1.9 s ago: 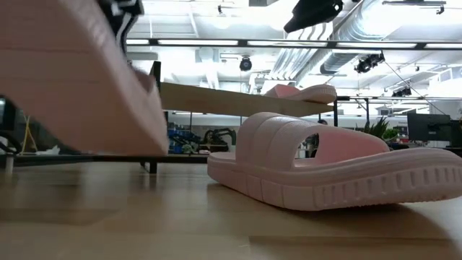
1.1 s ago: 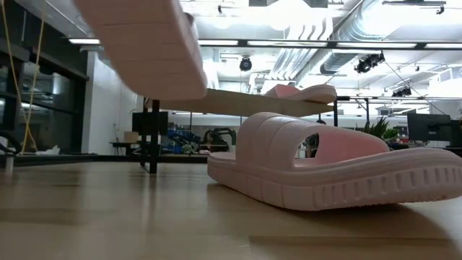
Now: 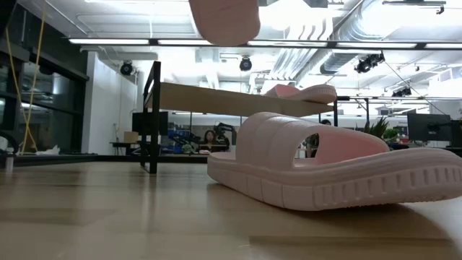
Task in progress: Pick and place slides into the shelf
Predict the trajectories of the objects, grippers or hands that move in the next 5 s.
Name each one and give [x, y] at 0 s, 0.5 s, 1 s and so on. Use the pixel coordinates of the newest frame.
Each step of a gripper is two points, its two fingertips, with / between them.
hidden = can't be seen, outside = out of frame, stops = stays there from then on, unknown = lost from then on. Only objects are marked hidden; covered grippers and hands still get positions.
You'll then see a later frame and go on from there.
pink slide sandal: [224, 2] [223, 9] [223, 13] [236, 14] [246, 13] [253, 9] [259, 7] [261, 6] [260, 10] [262, 15] [264, 15]

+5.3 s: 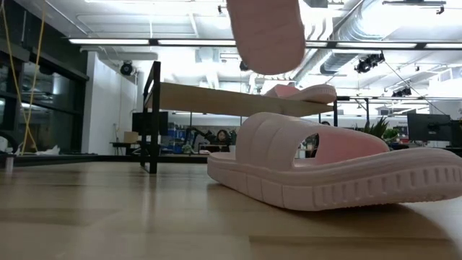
pink slide sandal: [265, 16] [258, 7] [264, 14] [259, 28] [254, 41] [249, 61] [255, 66] [258, 68] [263, 71] [268, 74] [271, 77]
pink slide sandal: [300, 95] [300, 95] [300, 95] [300, 95] [300, 95] [300, 95] [301, 95] [302, 95] [306, 94] [310, 94] [310, 94]
wooden shelf with black frame: [240, 114] [240, 114] [240, 114] [240, 114] [240, 114] [240, 114] [240, 114] [242, 115] [246, 116] [252, 117] [251, 117]
robot's right gripper: outside outside outside outside [263, 13]/[262, 13] [257, 37]/[255, 37] [264, 50]/[262, 50] [267, 56]/[265, 56] [273, 57]/[271, 57] [275, 61]/[273, 62] [280, 71]/[274, 74]

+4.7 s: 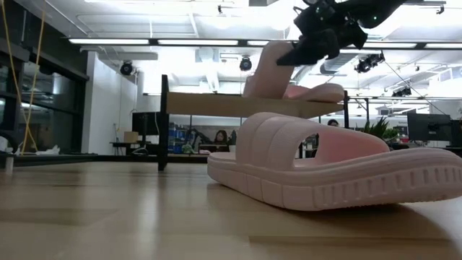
pink slide sandal: [269, 75] [271, 78] [273, 80] [274, 82] [278, 83] [276, 85] [276, 87] [277, 89] stops
robot's right gripper: [277, 65]/[273, 66] [284, 74]/[276, 78] [287, 73]/[280, 83] [286, 79]/[280, 87] [294, 81]/[285, 87] [291, 87]/[282, 87] [292, 93]/[284, 89] [294, 79]/[286, 73] [310, 66]/[300, 61] [298, 41]/[287, 41] [289, 47]/[277, 51]

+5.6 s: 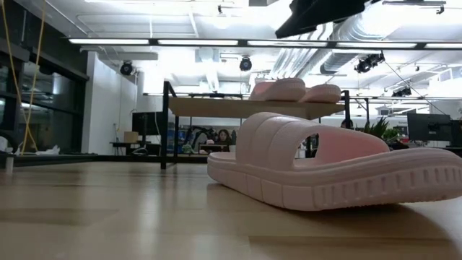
robot's right gripper: [296, 25]/[278, 35] outside/[288, 9] outside outside outside outside outside outside outside stops

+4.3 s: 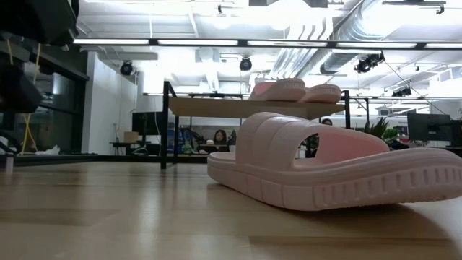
pink slide sandal: hidden hidden hidden hidden [0, 161] [0, 162] [5, 113] [22, 60] [78, 35] [135, 10] [170, 0]

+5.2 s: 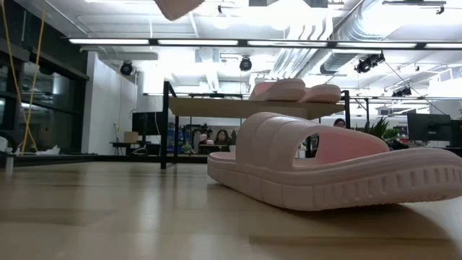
pink slide sandal: [179, 0] [195, 4] [202, 21] [203, 44] [202, 63] [202, 76] [197, 79] [204, 86] stops
robot's left gripper: outside outside outside [200, 15]/[200, 15] [197, 38]/[197, 38] [201, 51]/[201, 51] [195, 54]/[195, 54] [192, 63]/[191, 61] [197, 60]/[197, 59] outside outside
robot's right gripper: outside outside outside/[288, 12] [290, 11]/[277, 26] [288, 14]/[275, 30] [288, 13]/[275, 30] [288, 14]/[275, 30] [288, 14]/[275, 30] [283, 21]/[274, 33] [272, 37]/[271, 47] [266, 36]/[265, 48]

